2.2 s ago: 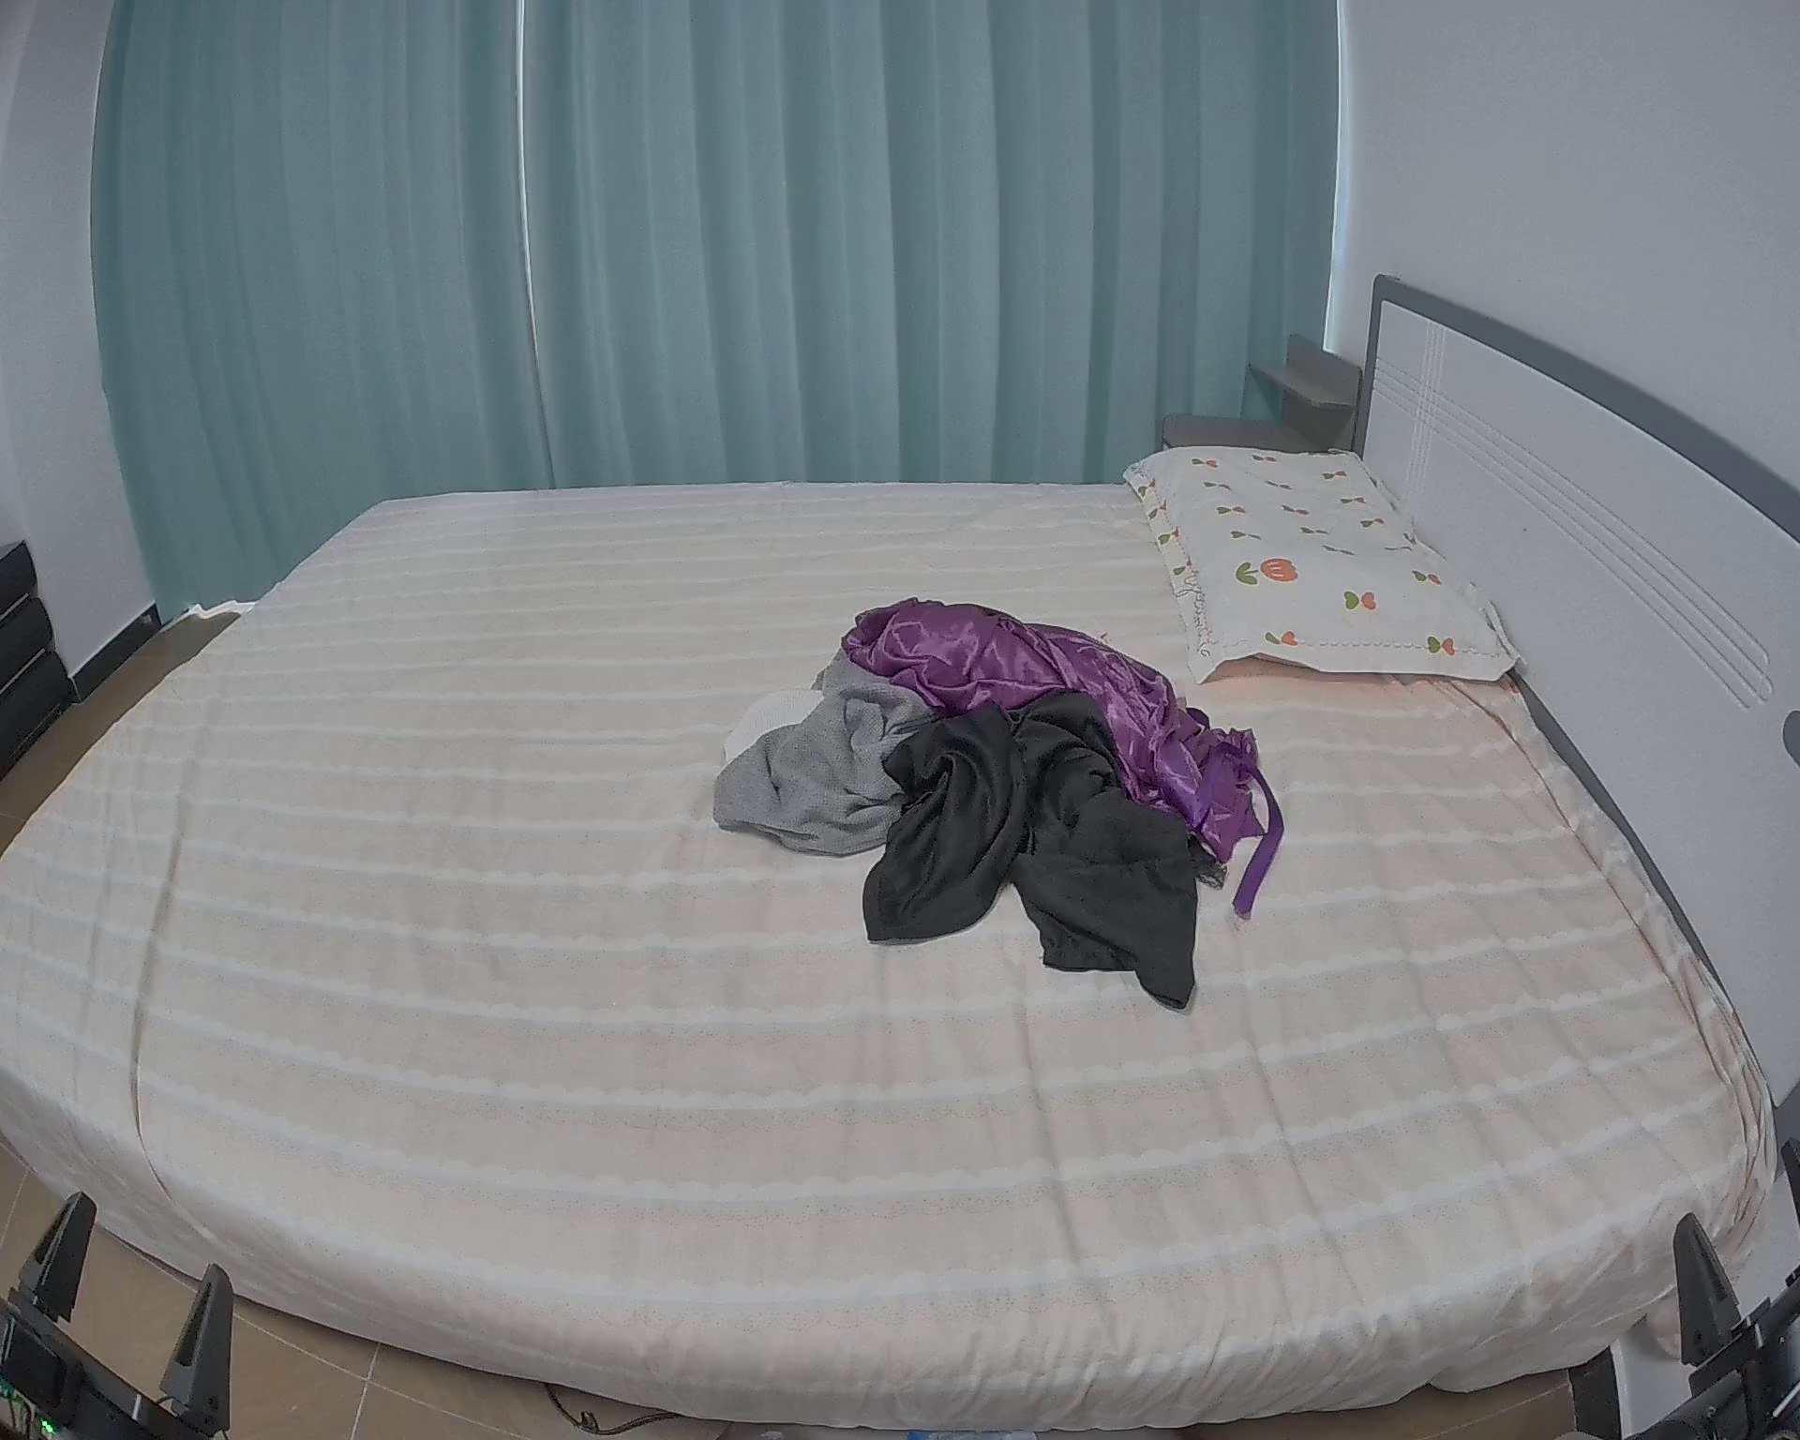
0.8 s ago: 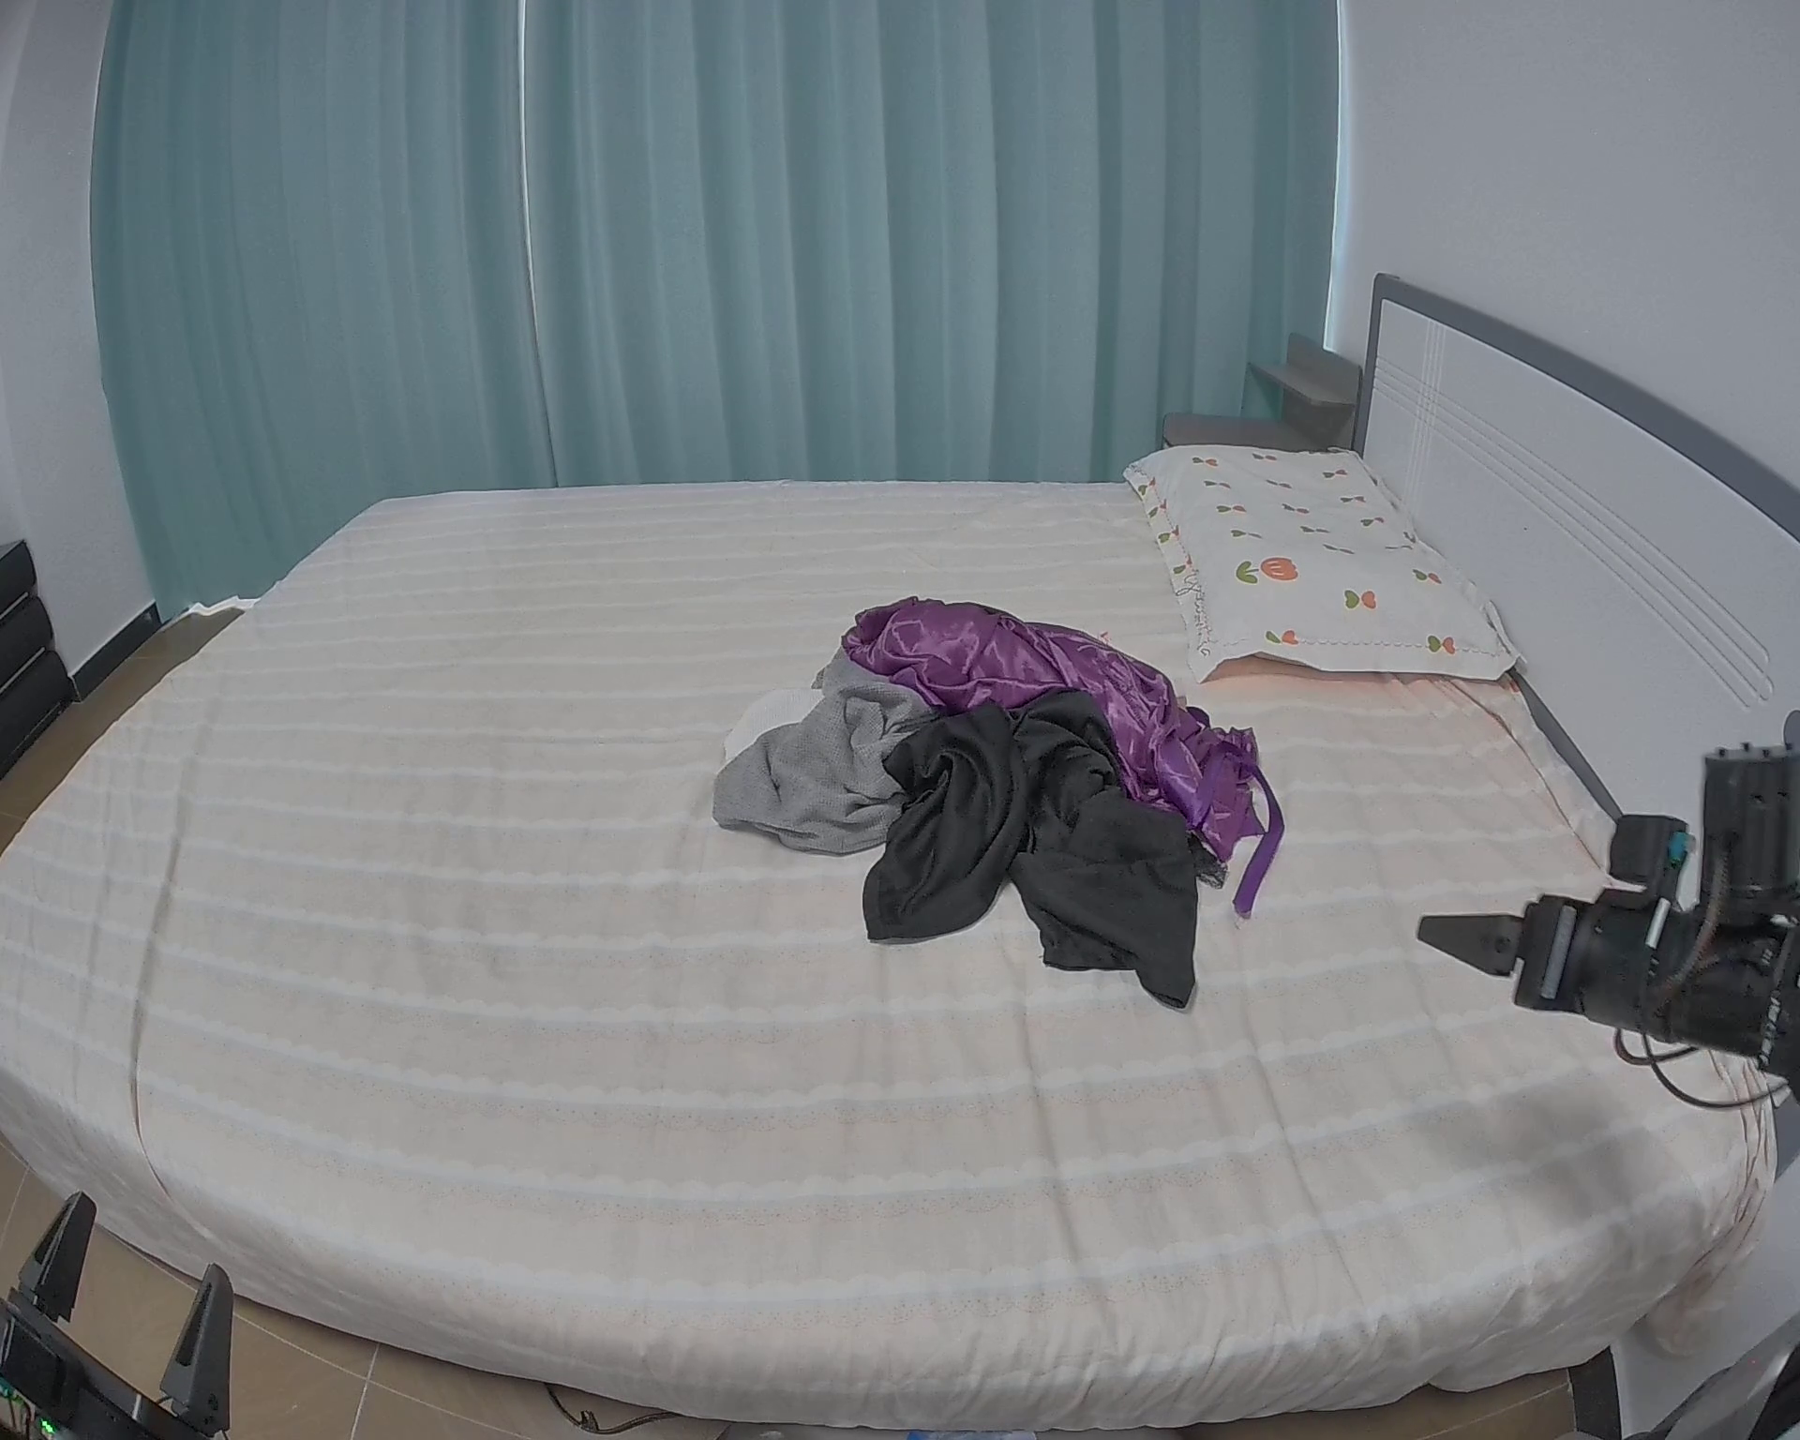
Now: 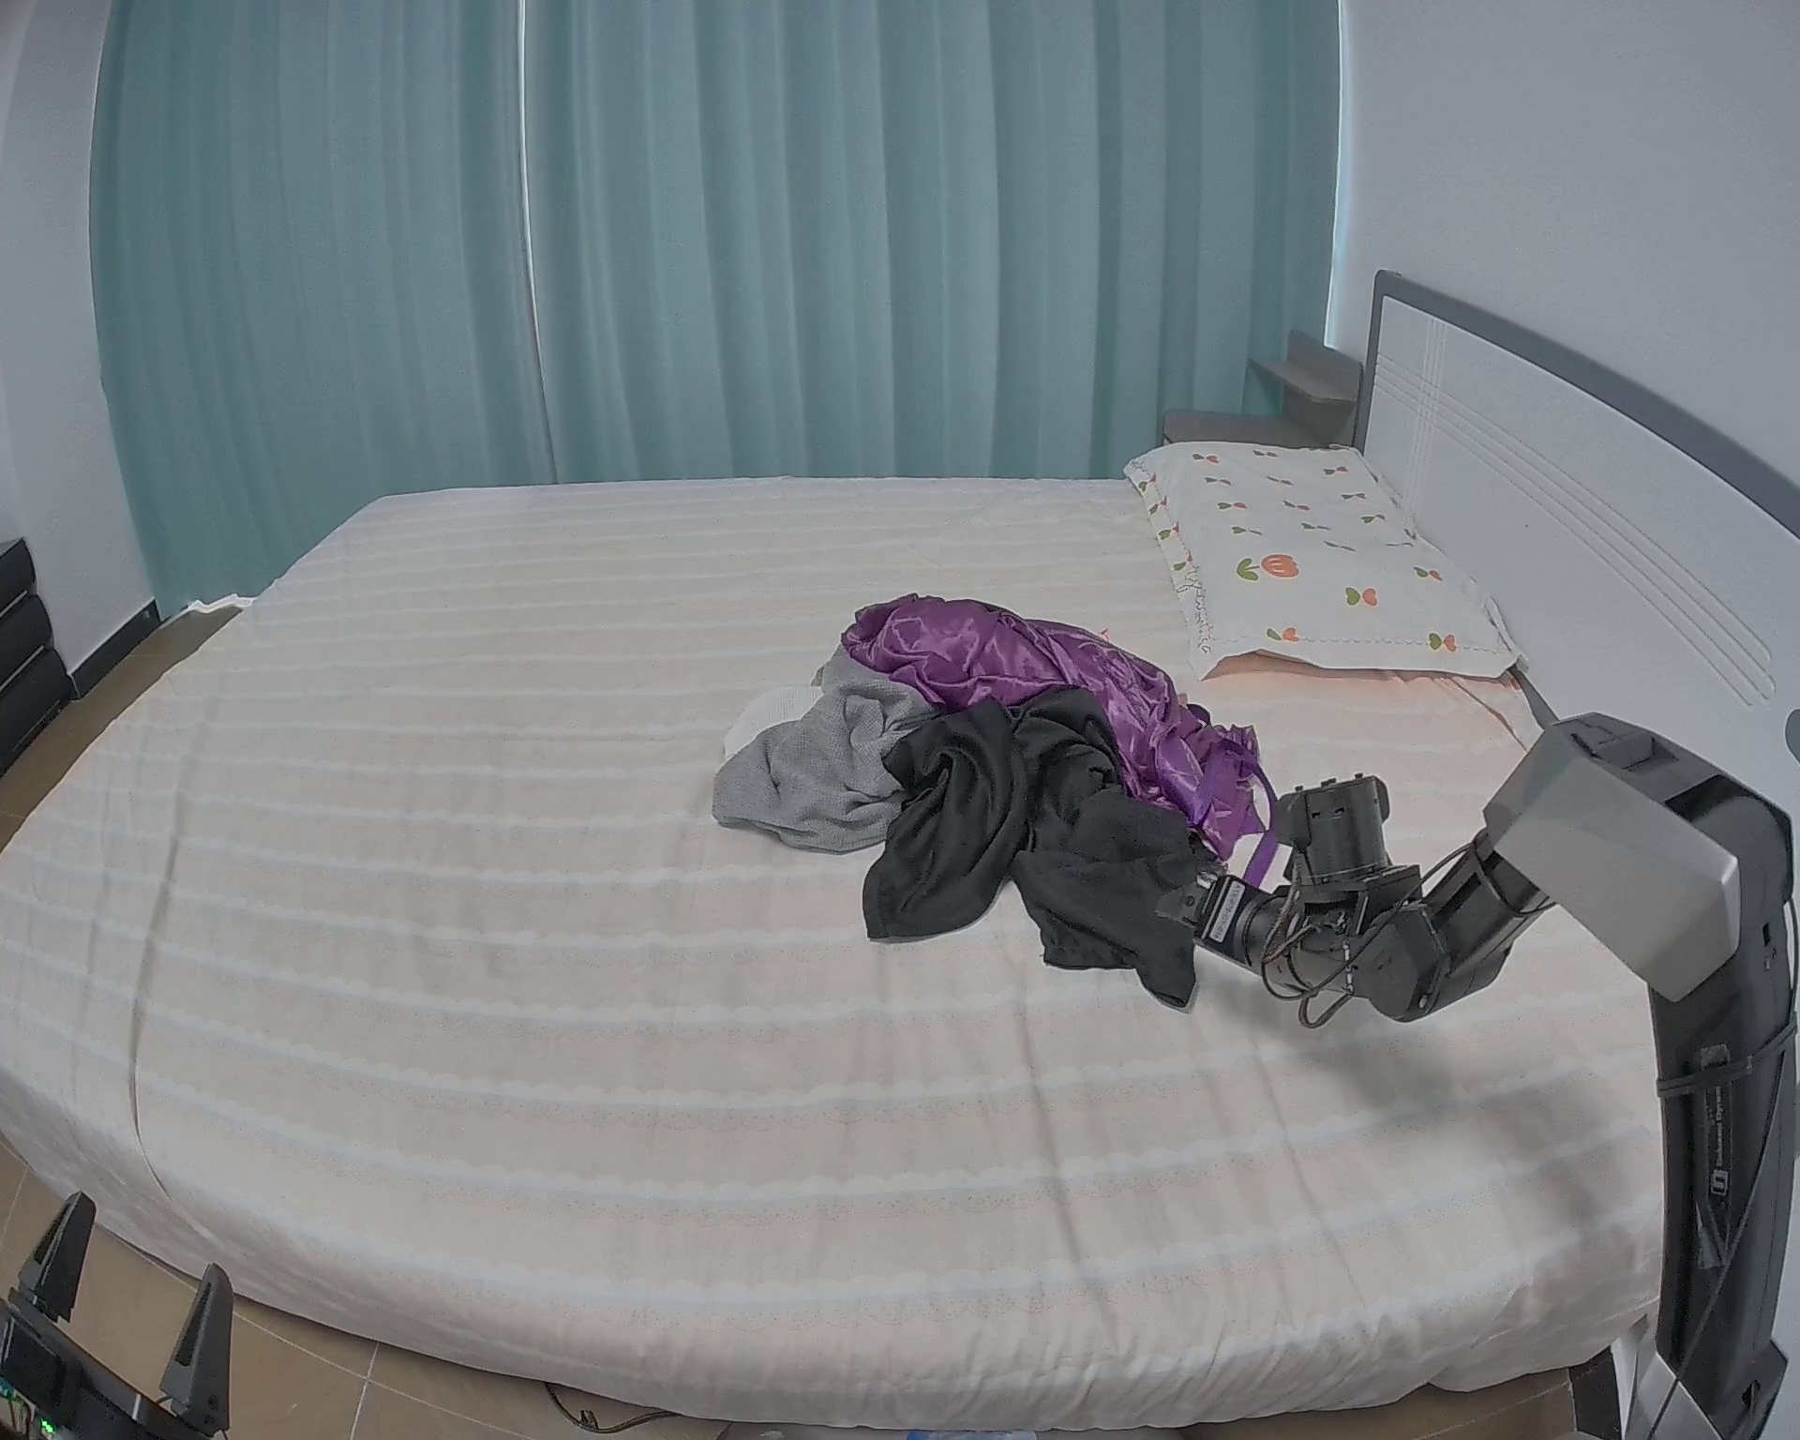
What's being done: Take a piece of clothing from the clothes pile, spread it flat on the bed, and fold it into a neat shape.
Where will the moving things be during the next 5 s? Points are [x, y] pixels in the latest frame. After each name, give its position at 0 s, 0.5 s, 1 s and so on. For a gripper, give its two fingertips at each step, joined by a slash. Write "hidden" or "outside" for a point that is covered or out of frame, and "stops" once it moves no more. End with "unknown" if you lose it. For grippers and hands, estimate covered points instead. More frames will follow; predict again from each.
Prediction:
black T-shirt: [1035, 841] [1035, 841] [1035, 842] [1035, 843] [1035, 844] [1082, 889] [1134, 923] [1190, 918] [1179, 938] [1167, 903] [1150, 879]
robot's left gripper: [88, 1198]/[214, 1268] [88, 1198]/[214, 1268] [88, 1198]/[214, 1268] [88, 1198]/[215, 1268] [88, 1198]/[214, 1268] [88, 1198]/[215, 1268] [90, 1198]/[217, 1270] [44, 1154]/[154, 1226] [177, 1111]/[293, 1198] [438, 1051]/[572, 1114] [792, 1027]/[937, 1040]
robot's right gripper: [1168, 908]/[1261, 956] [1128, 914]/[1218, 965] [1097, 925]/[1176, 967] [1139, 956]/[1144, 959] [1161, 942]/[1166, 946] [1179, 849]/[1183, 854] [1301, 606]/[1303, 614] [1385, 484]/[1384, 493] [1327, 544]/[1327, 552] [1316, 469]/[1316, 478] [1241, 422]/[1243, 431]

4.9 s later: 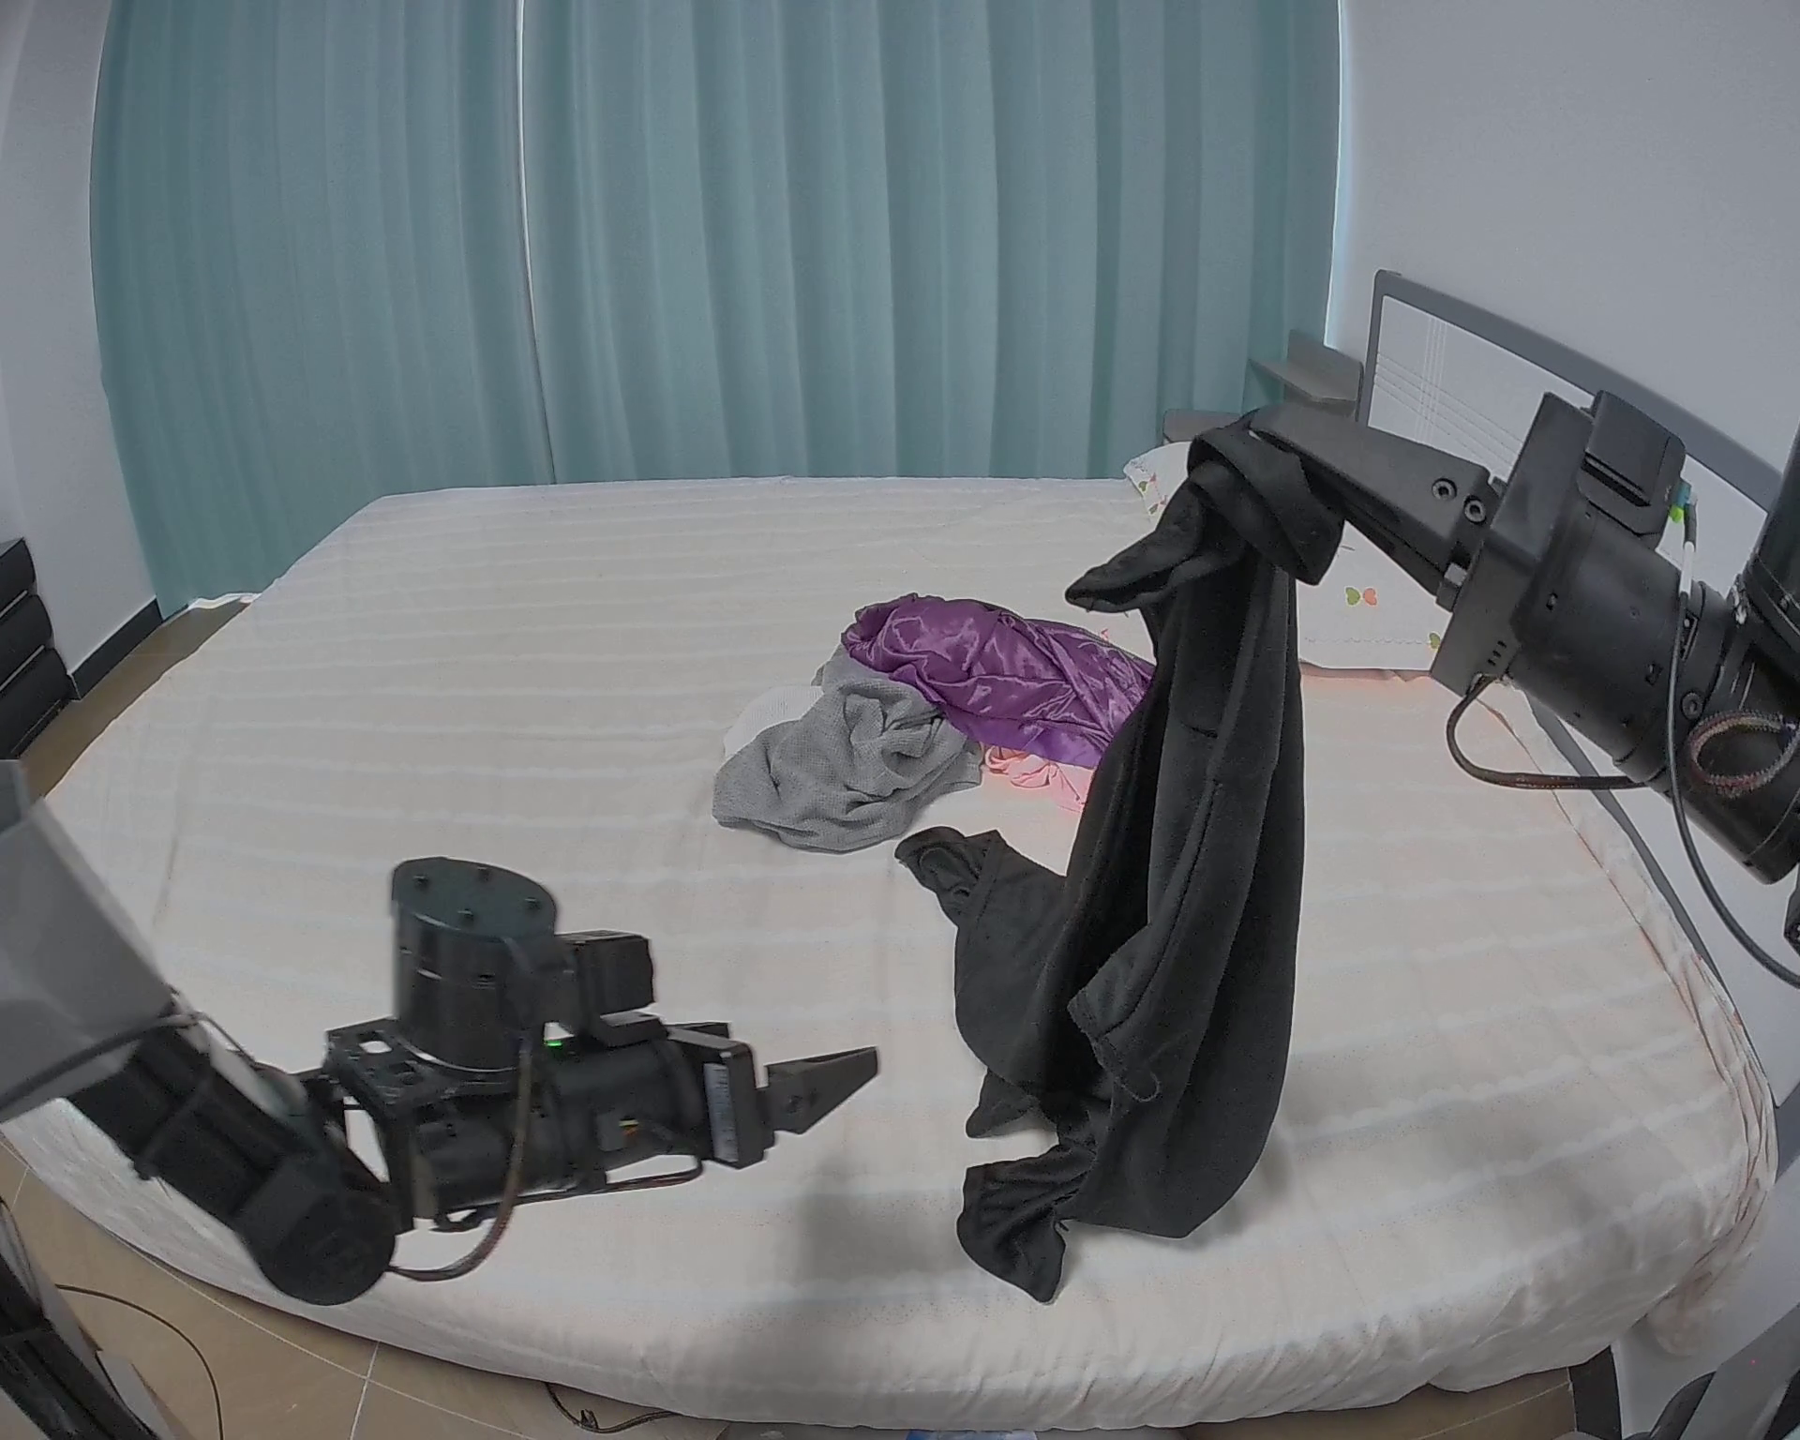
black T-shirt: [1153, 883] [1139, 864] [1139, 855] [1142, 860] [1151, 885] [1124, 884] [1047, 789] [1007, 908] [975, 1014] [972, 1062] [970, 1073]
robot's left gripper: [722, 1028]/[867, 1053] [905, 1053]/[1045, 1062] [915, 1047]/[1045, 1047] [904, 1036]/[1028, 1030] [890, 996]/[899, 995] [748, 854]/[757, 851] [553, 647]/[562, 641] [494, 686]/[503, 680] [562, 917]/[571, 912] [599, 1018]/[607, 1013] [601, 1037]/[609, 1032]
robot's right gripper: [1263, 423]/[1264, 432] [1211, 408]/[1213, 417] [1233, 373]/[1234, 383] [1239, 371]/[1241, 381] [1300, 424]/[1302, 432] [1316, 508]/[1319, 514] [1385, 279]/[1389, 285] [1357, 547]/[1361, 553] [1304, 788]/[1307, 793] [1305, 910]/[1309, 914] [1292, 919]/[1296, 924]

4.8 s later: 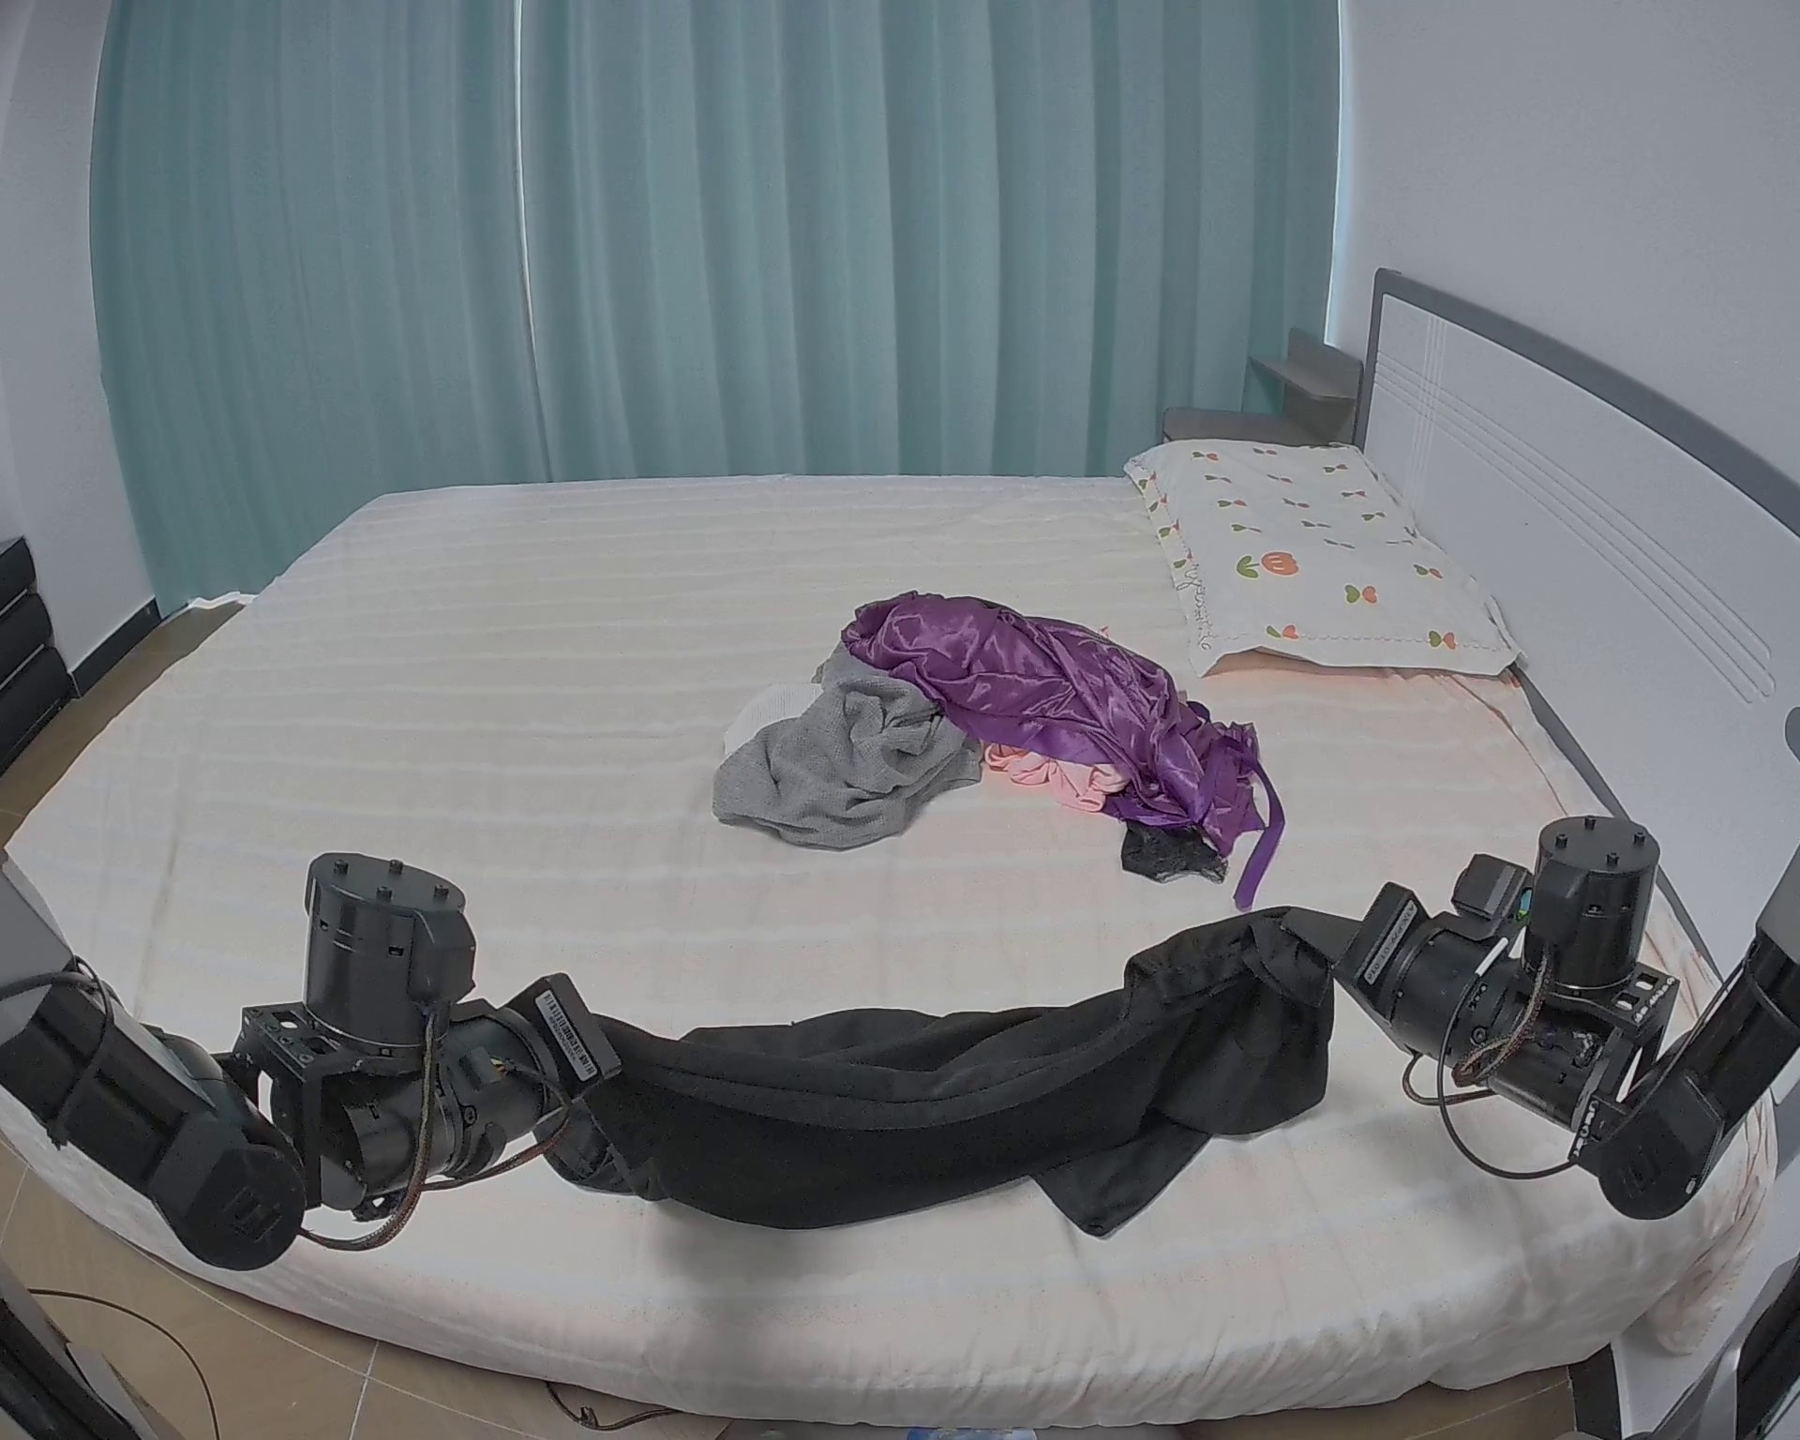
black T-shirt: [970, 1091] [970, 1046] [973, 1035] [995, 1035] [1018, 1035] [1030, 1037] [1036, 1040] [1042, 1043] [1045, 1057] [1049, 1074] [1046, 1032]
robot's left gripper: [601, 1037]/[610, 1031] [602, 1027]/[610, 1022] [606, 1013]/[613, 1007] [602, 1004]/[609, 998] [600, 1003]/[608, 996] [600, 1002]/[608, 996] [599, 999]/[607, 992] [598, 998]/[606, 991] [590, 986]/[598, 980] [585, 1017]/[592, 1011] [535, 956]/[543, 949]
robot's right gripper: [1293, 922]/[1297, 926] [1292, 920]/[1296, 924] [1294, 913]/[1298, 917] [1300, 898]/[1303, 903] [1303, 890]/[1307, 895] [1306, 883]/[1310, 888] [1310, 873]/[1313, 878] [1313, 873]/[1316, 877] [1327, 877]/[1331, 882] [1384, 929]/[1388, 934] [1510, 851]/[1511, 856]

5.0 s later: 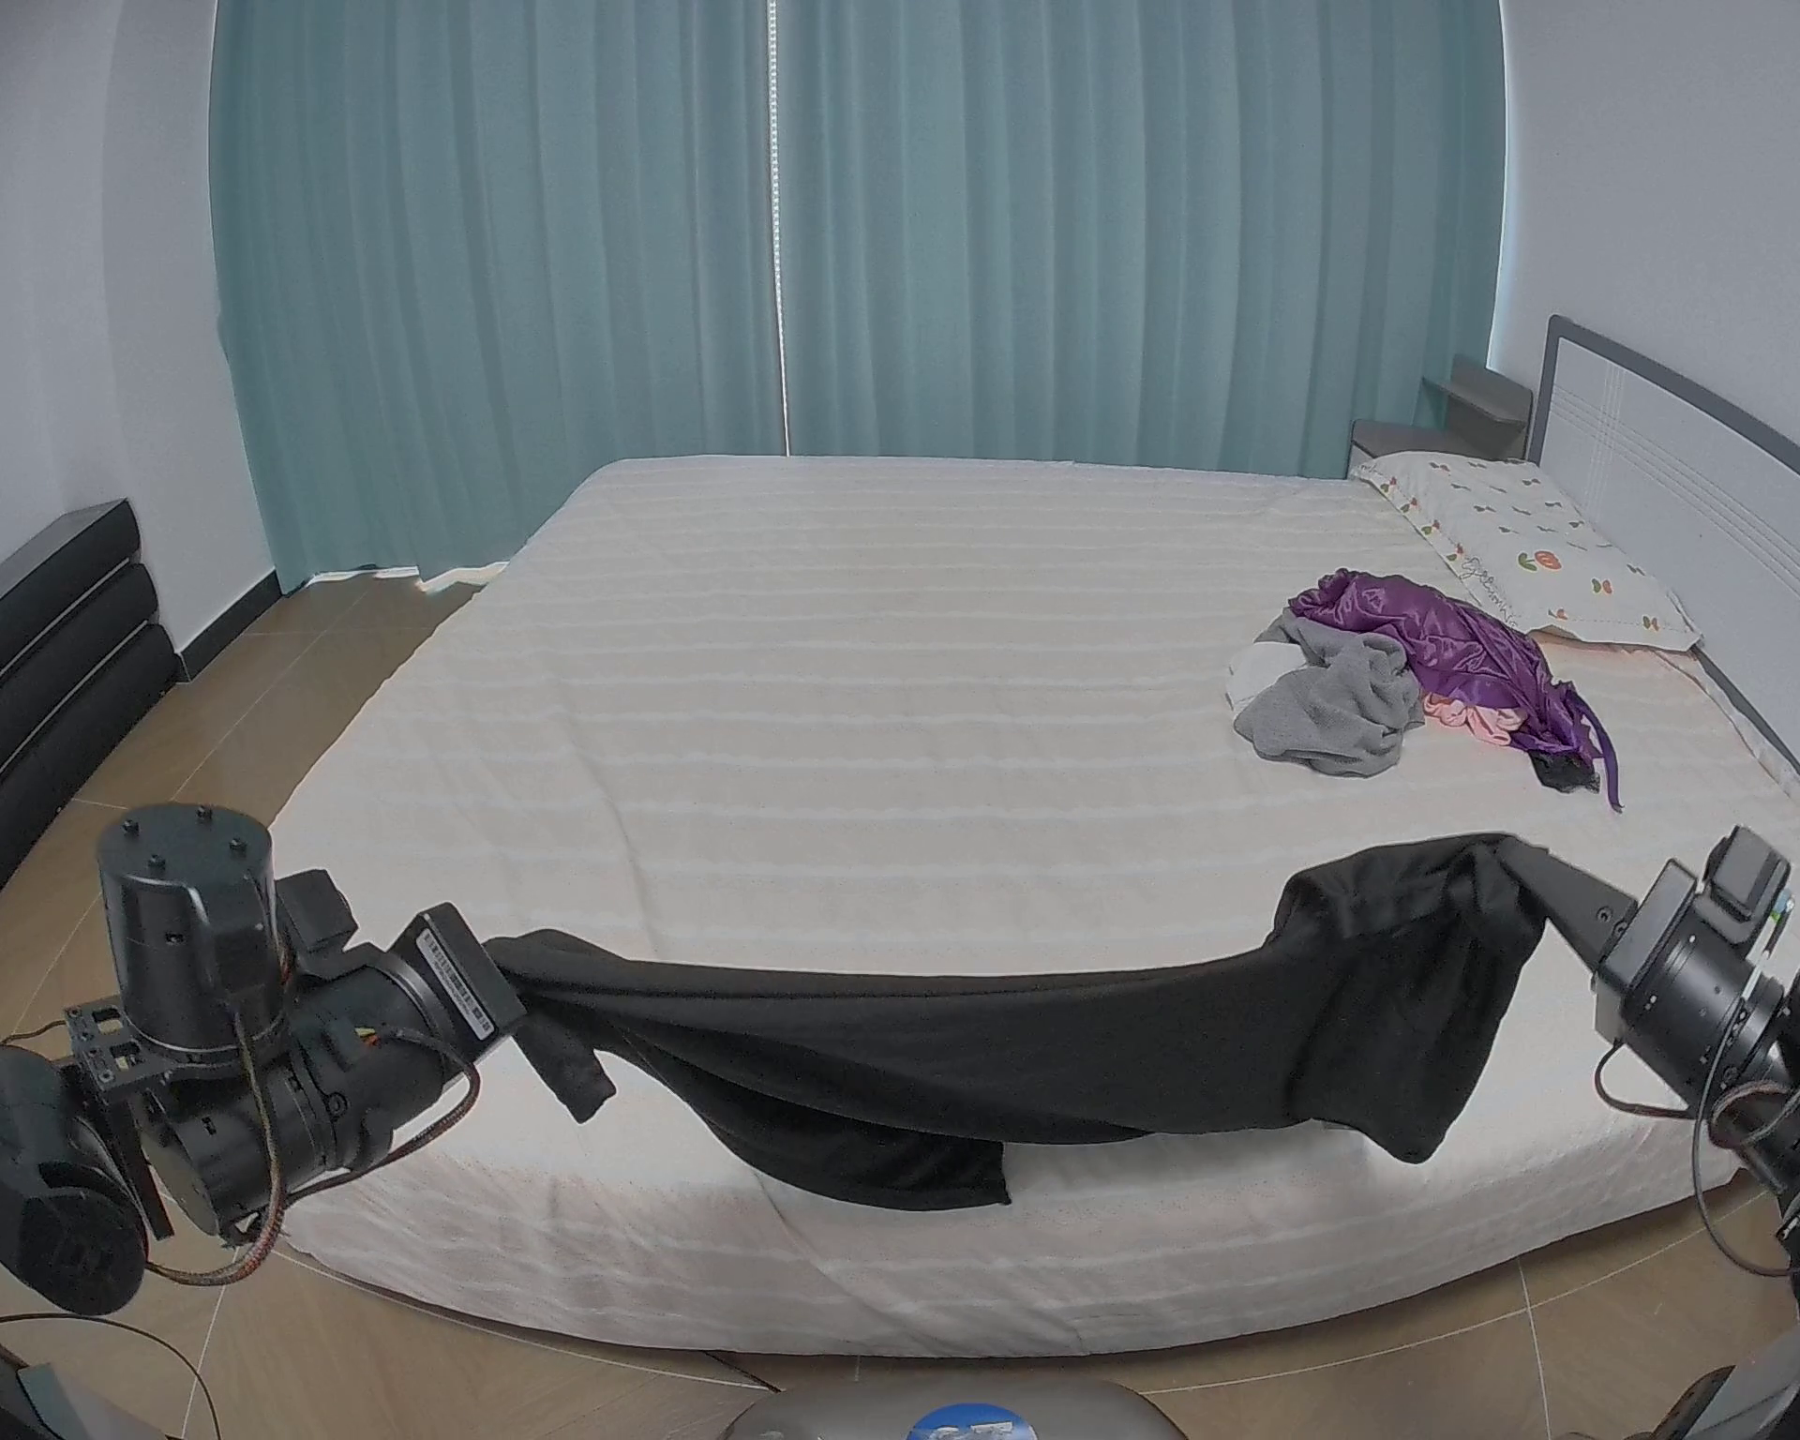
black T-shirt: [1046, 1032] [1055, 835] [1027, 898] [1001, 990] [984, 1069] [982, 1069] [982, 1070] [982, 1072] [983, 1056] [984, 1038] [942, 1035]
robot's left gripper: [535, 956]/[543, 949] [504, 672]/[511, 662] [604, 631]/[611, 623] [674, 762]/[681, 756] [669, 892]/[752, 821] [614, 903]/[705, 830] [603, 952]/[699, 879] [567, 1030]/[659, 940] [544, 1113]/[627, 1011] [553, 1135]/[632, 1030] [561, 1137]/[640, 1030]
robot's right gripper: [1510, 851]/[1511, 856] [1588, 482]/[1589, 490] [1423, 486]/[1427, 492] [1300, 647]/[1304, 651] [1220, 761]/[1287, 827] [1261, 784]/[1322, 865] [1267, 828]/[1330, 910] [1292, 903]/[1353, 983] [1323, 981]/[1383, 1057] [1295, 1035]/[1360, 1104] [1297, 1030]/[1362, 1100]

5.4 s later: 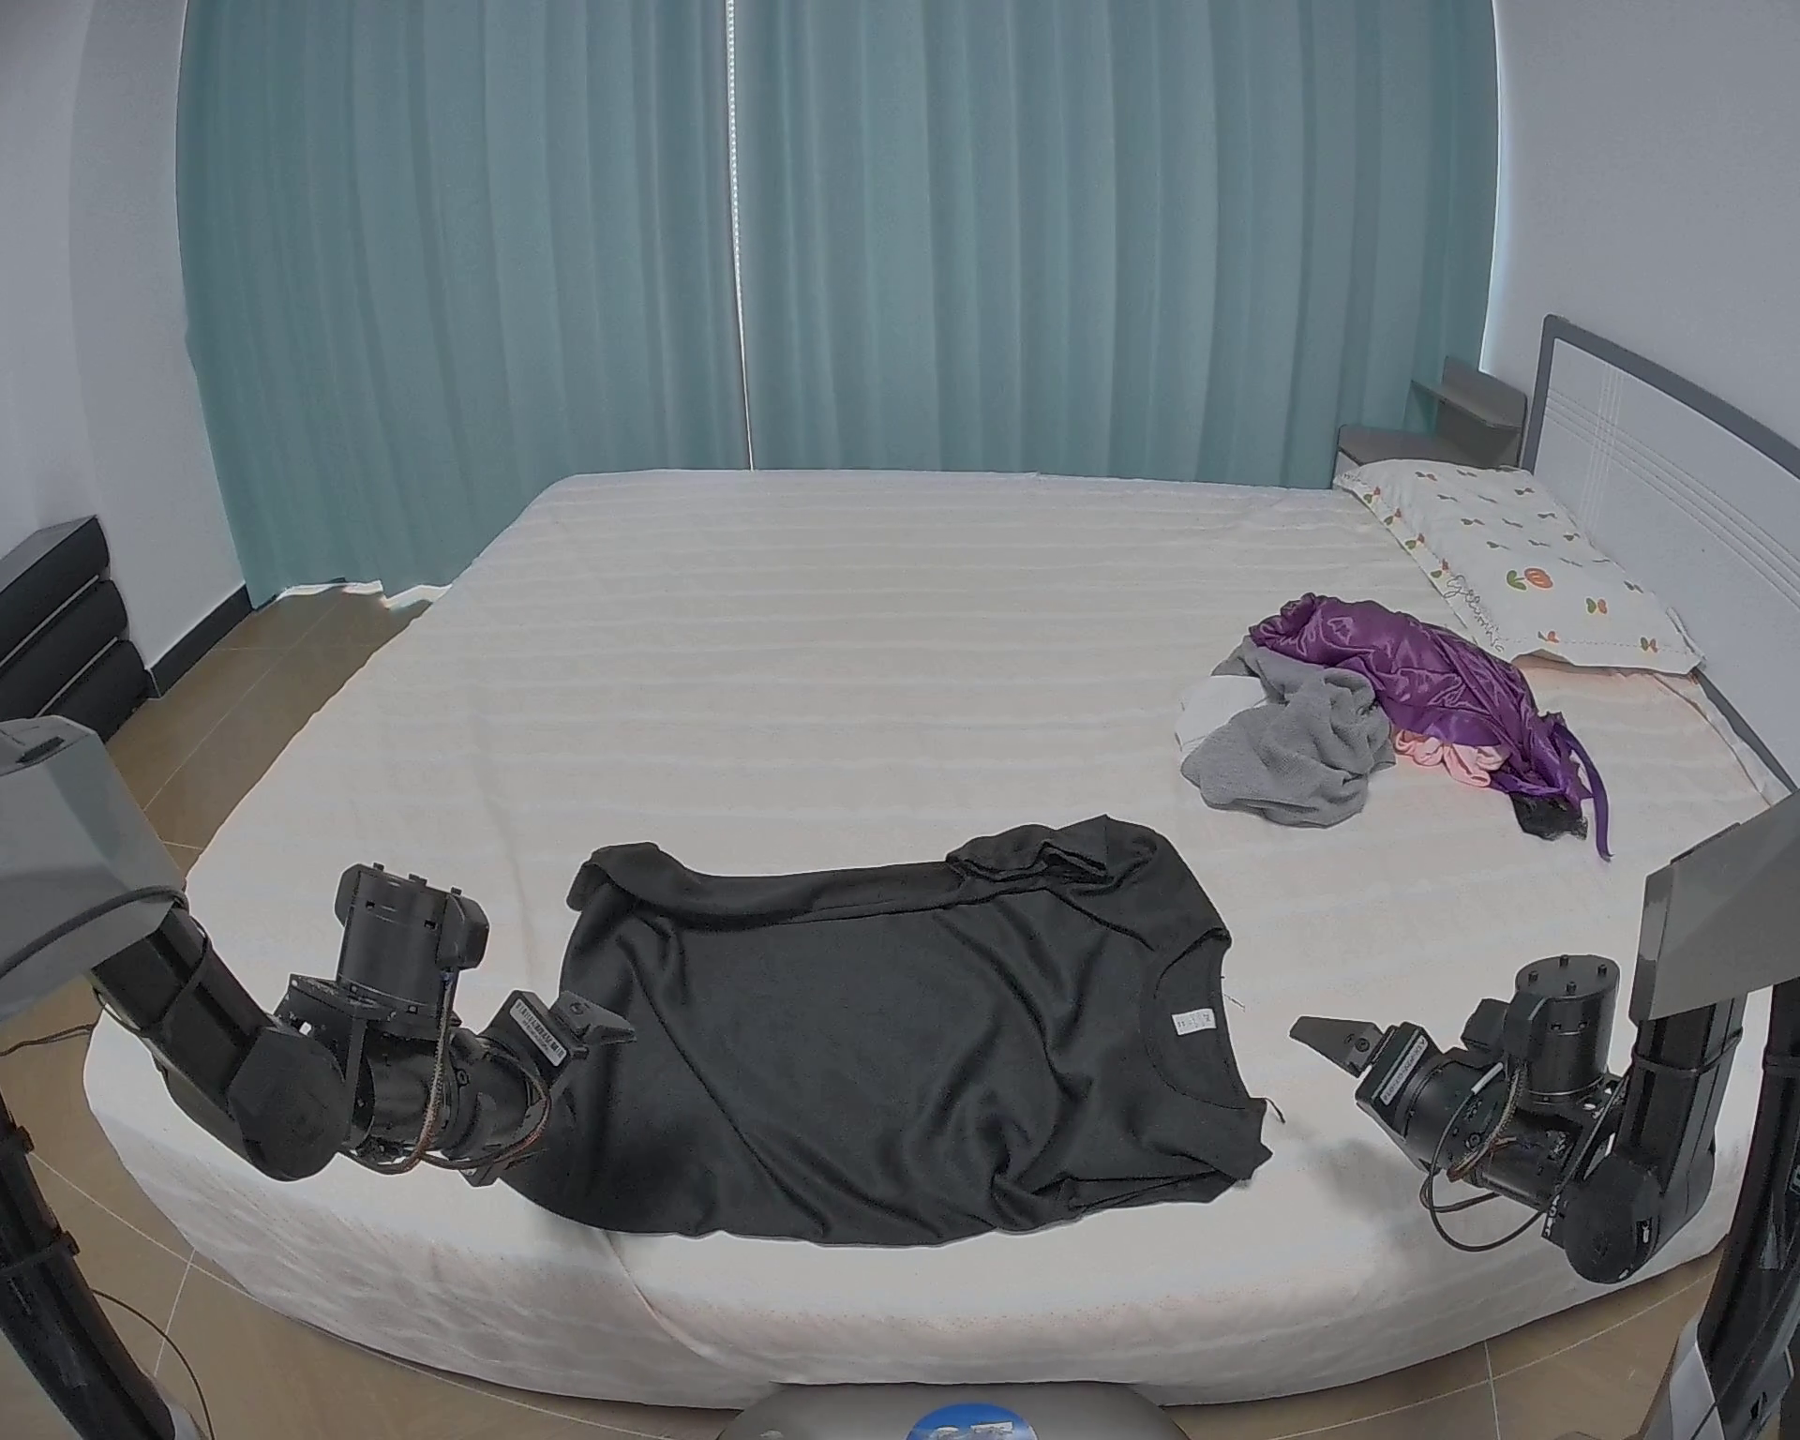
black T-shirt: [886, 1038] [883, 1012] [881, 1007] [879, 1002] [876, 998] [871, 996] [869, 994] [872, 981] stops
robot's left gripper: [541, 1134]/[621, 1029] [497, 1153]/[580, 1053] [475, 1136]/[557, 1050] [498, 1104]/[507, 1096] [447, 1105]/[452, 1100] [411, 1097]/[416, 1093] [422, 1092]/[427, 1088] [442, 1096]/[446, 1091] [447, 1104]/[452, 1100] stops
robot's right gripper: [1299, 1030]/[1363, 1100] [1297, 1033]/[1359, 1107] [1293, 1037]/[1354, 1111] [1285, 1045]/[1348, 1117] [1215, 1051]/[1289, 1109] [1173, 1043]/[1241, 1081] [1211, 953]/[1215, 956] [1196, 798]/[1201, 801] [1150, 809]/[1226, 868] [1166, 963]/[1247, 1018] [1143, 1023]/[1229, 1070]

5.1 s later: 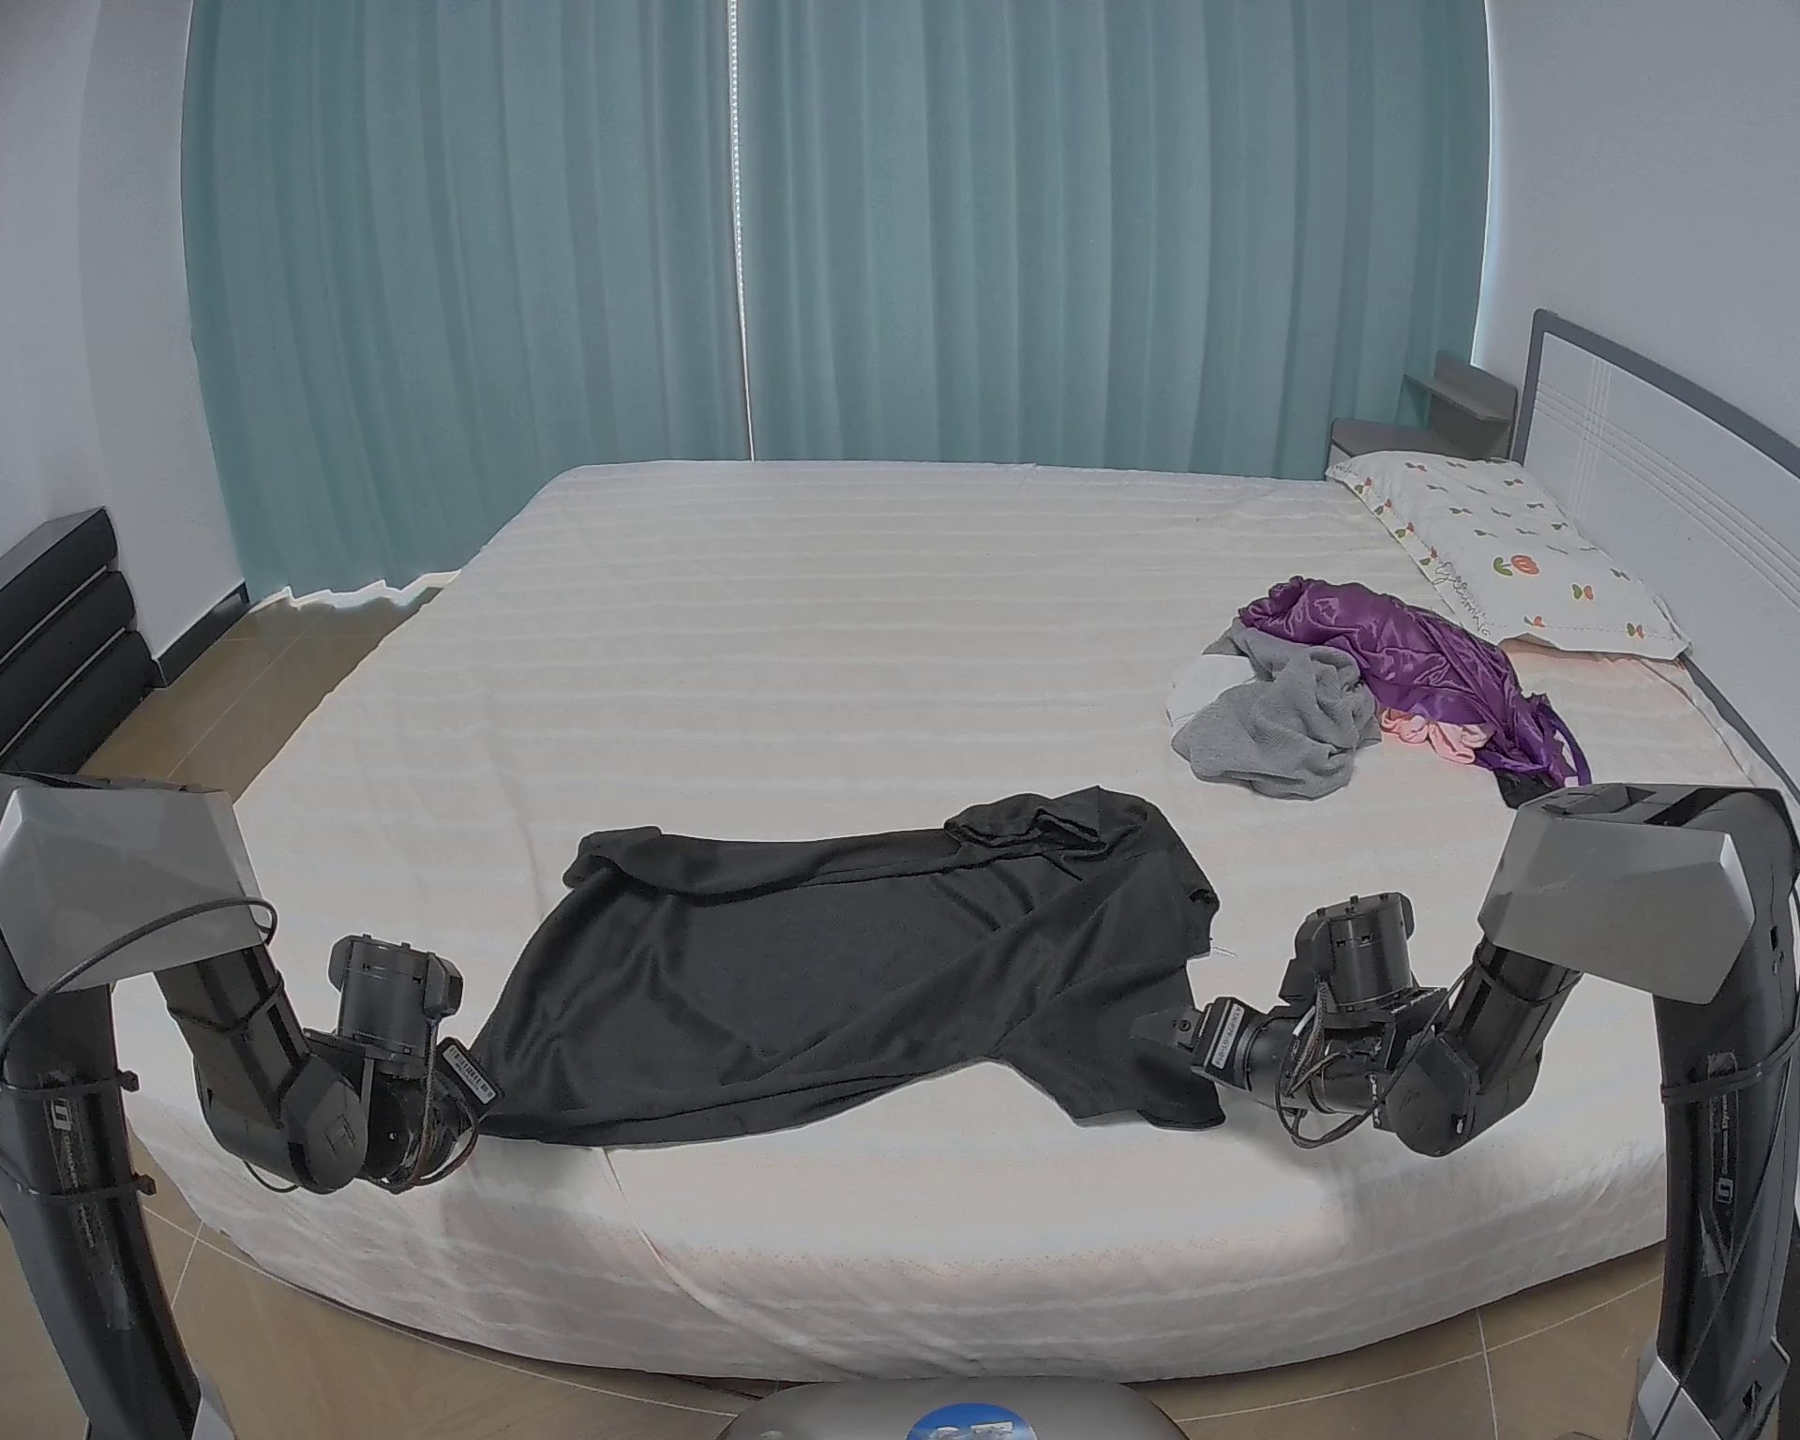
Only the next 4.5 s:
black T-shirt: [875, 973] [875, 973] [881, 980] [897, 1000] [904, 1016] [910, 1031] [915, 1043] stops
robot's left gripper: [451, 1109]/[456, 1105] [451, 1108]/[455, 1104] [450, 1111]/[455, 1107] [440, 1117]/[446, 1113] [442, 1168]/[448, 1165] [451, 1176]/[457, 1173] [453, 1179]/[459, 1177] [453, 1184]/[459, 1181] [455, 1185]/[462, 1183] [416, 1198]/[520, 1142]
robot's right gripper: [1141, 1028]/[1228, 1073] [1166, 1049]/[1211, 1065] [1225, 1078]/[1230, 1080] [1302, 1116]/[1307, 1118] [1335, 1216]/[1340, 1218] [1251, 1162]/[1343, 1191] [1230, 1098]/[1318, 1134] [1313, 1134]/[1318, 1136] [1333, 1142]/[1338, 1145] [1289, 1098]/[1362, 1158]

